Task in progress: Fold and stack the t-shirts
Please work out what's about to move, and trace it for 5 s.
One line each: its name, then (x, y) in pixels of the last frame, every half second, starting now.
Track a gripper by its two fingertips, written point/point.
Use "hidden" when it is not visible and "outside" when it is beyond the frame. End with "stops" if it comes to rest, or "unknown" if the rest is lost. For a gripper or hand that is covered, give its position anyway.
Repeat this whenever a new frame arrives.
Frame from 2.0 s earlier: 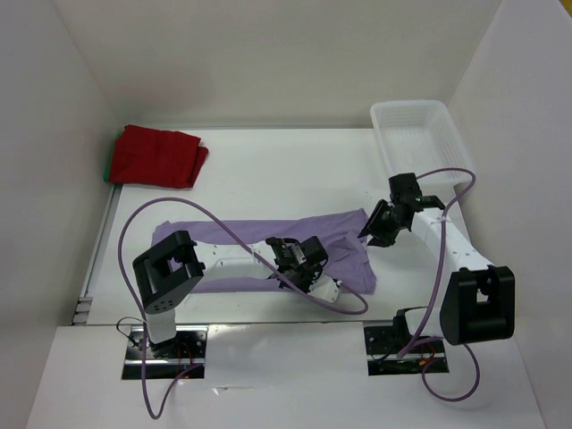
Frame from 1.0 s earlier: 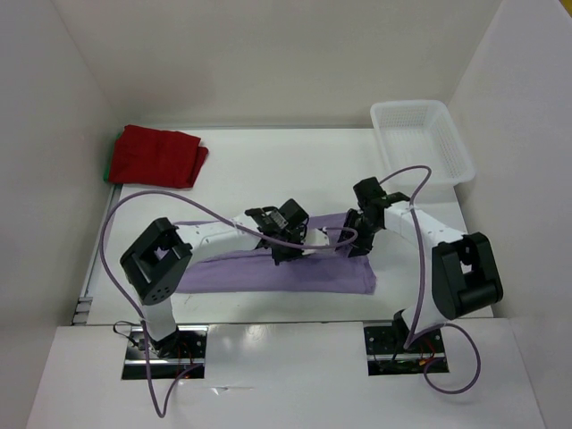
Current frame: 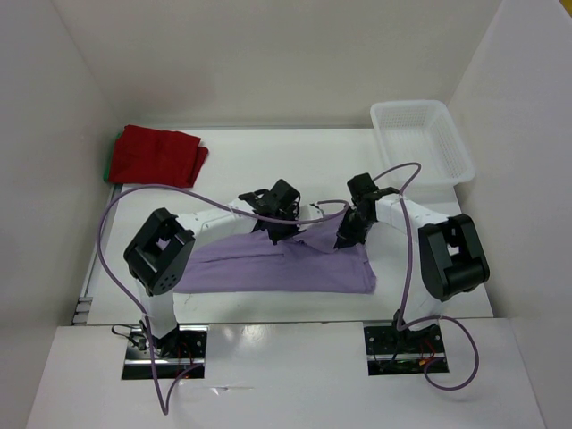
purple t-shirt: (263, 255) (263, 255) (263, 255) (263, 255) (263, 255) (263, 255) (263, 255) (263, 255) (262, 255) (254, 252) (240, 231)
robot's left gripper: (286, 238)/(286, 238) (290, 237)/(290, 237) (289, 255)/(289, 261) (283, 230)/(284, 250) (194, 205)/(208, 216) (145, 212)/(166, 221) (155, 214)/(168, 219) (151, 224)/(151, 224) (147, 214)/(166, 223) (156, 218)/(175, 229) (142, 225)/(164, 234)
robot's right gripper: (336, 247)/(336, 247) (344, 250)/(344, 250) (344, 257)/(350, 260) (352, 242)/(352, 242) (342, 250)/(342, 250) (347, 240)/(366, 255) (347, 263)/(368, 286) (346, 277)/(368, 298) (351, 278)/(361, 286) (351, 265)/(351, 265) (332, 205)/(332, 205)

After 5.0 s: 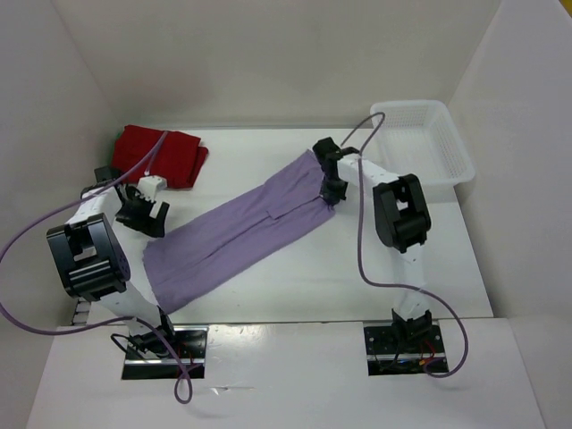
purple t-shirt: (240, 231) (247, 218) (248, 217) (248, 217) (248, 217) (255, 214) (268, 219) (273, 222) stops
robot's left gripper: (142, 225)/(164, 234) (160, 229)/(180, 239) (172, 241)/(190, 250) (180, 252)/(187, 257) (179, 258)/(187, 264) (174, 251)/(188, 264) (201, 205)/(208, 234) (218, 249)/(210, 277) (221, 232)/(225, 256) (232, 243)/(238, 262) (227, 252)/(220, 283)
robot's right gripper: (332, 204)/(332, 204) (321, 148)/(345, 152) (280, 203)/(312, 201) (244, 285)/(248, 284) (209, 299)/(227, 297) (238, 293)/(238, 293) (295, 301)/(298, 301) (300, 300)/(310, 300) (298, 274)/(309, 275) (306, 272)/(319, 275) (308, 275)/(321, 278)

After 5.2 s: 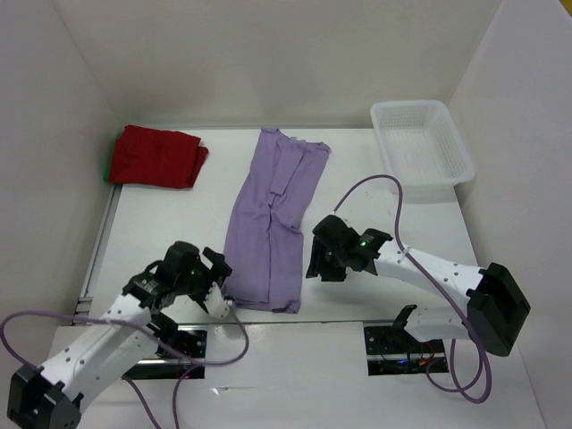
robot's left gripper: (224, 258)/(212, 281) (228, 267)/(217, 278) (235, 273)/(218, 284) (235, 283)/(234, 284) (247, 296)/(241, 300) (242, 299)/(234, 306) (244, 283)/(228, 303) (255, 296)/(235, 312) (260, 299)/(247, 307) (259, 307)/(255, 309) (257, 310)/(257, 310)
robot's right gripper: (307, 275)/(321, 278) (309, 278)/(322, 281) (307, 281)/(321, 283) (306, 280)/(320, 283) (299, 285)/(318, 288) (297, 305)/(297, 305) (319, 306)/(319, 306) (318, 303)/(333, 307) (318, 304)/(332, 308) (314, 306)/(329, 311) (318, 314)/(318, 314)

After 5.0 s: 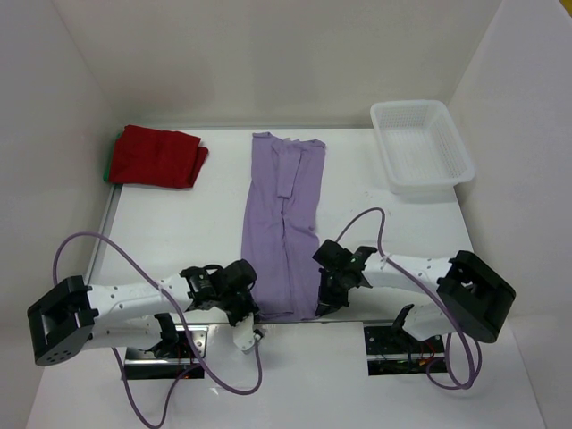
purple t-shirt: (282, 227) (282, 229) (282, 214) (282, 203) stops
robot's left gripper: (257, 310)/(257, 310) (253, 313)/(253, 313) (253, 273)/(253, 273) (259, 221)/(259, 221) (258, 205)/(258, 205) (261, 202)/(262, 204) (249, 180)/(255, 193) (222, 171)/(231, 184) (220, 202)/(227, 217) (243, 230)/(240, 254) (248, 243)/(241, 266)
robot's right gripper: (318, 314)/(318, 314) (309, 316)/(309, 316) (306, 285)/(306, 285) (309, 233)/(309, 233) (310, 210)/(310, 210) (312, 209)/(317, 211) (318, 192)/(326, 195) (294, 238)/(294, 238) (298, 208)/(298, 208) (309, 207)/(321, 210) (314, 246)/(327, 249)

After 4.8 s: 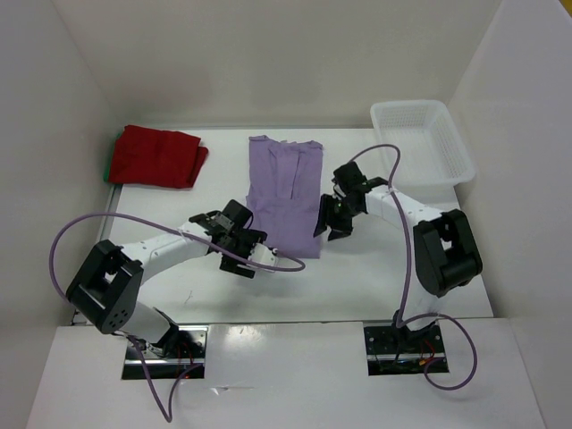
purple t-shirt: (282, 199) (282, 199) (283, 198) (288, 223) (293, 246) (292, 245) (293, 241) stops
robot's left gripper: (250, 246)/(242, 269) (247, 242)/(241, 260) (247, 250)/(247, 250) (244, 265)/(244, 265) (249, 257)/(249, 257) (262, 211)/(262, 211) (275, 193)/(275, 193) (275, 192)/(277, 196) (249, 181)/(262, 201) (229, 204)/(242, 220) (254, 207)/(267, 220)
robot's right gripper: (315, 235)/(327, 238) (307, 251)/(324, 257) (311, 255)/(311, 255) (311, 274)/(311, 274) (318, 299)/(318, 299) (331, 256)/(331, 256) (337, 239)/(337, 239) (340, 220)/(355, 238) (338, 206)/(340, 207) (340, 218)/(340, 218) (337, 216)/(337, 216)

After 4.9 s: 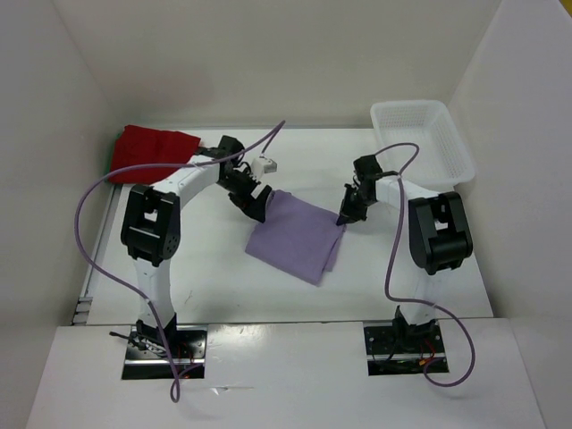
purple t-shirt: (296, 237) (296, 237) (299, 240) (285, 227) (243, 185) (195, 148) (166, 143) (158, 147) stops
robot's left gripper: (252, 208)/(265, 221) (258, 204)/(273, 213) (271, 217)/(283, 224) (280, 226)/(280, 226) (217, 159)/(217, 159) (184, 125)/(184, 125) (125, 129)/(125, 129) (112, 139)/(134, 146) (100, 141)/(122, 146) (97, 114)/(119, 124) (90, 134)/(111, 144)
robot's right gripper: (338, 223)/(338, 223) (342, 201)/(348, 204) (351, 210)/(357, 212) (358, 209)/(365, 212) (358, 206)/(364, 209) (358, 207)/(365, 210) (357, 208)/(364, 211) (351, 211)/(360, 215) (347, 208)/(359, 213) (344, 209)/(357, 214) (330, 210)/(344, 215)

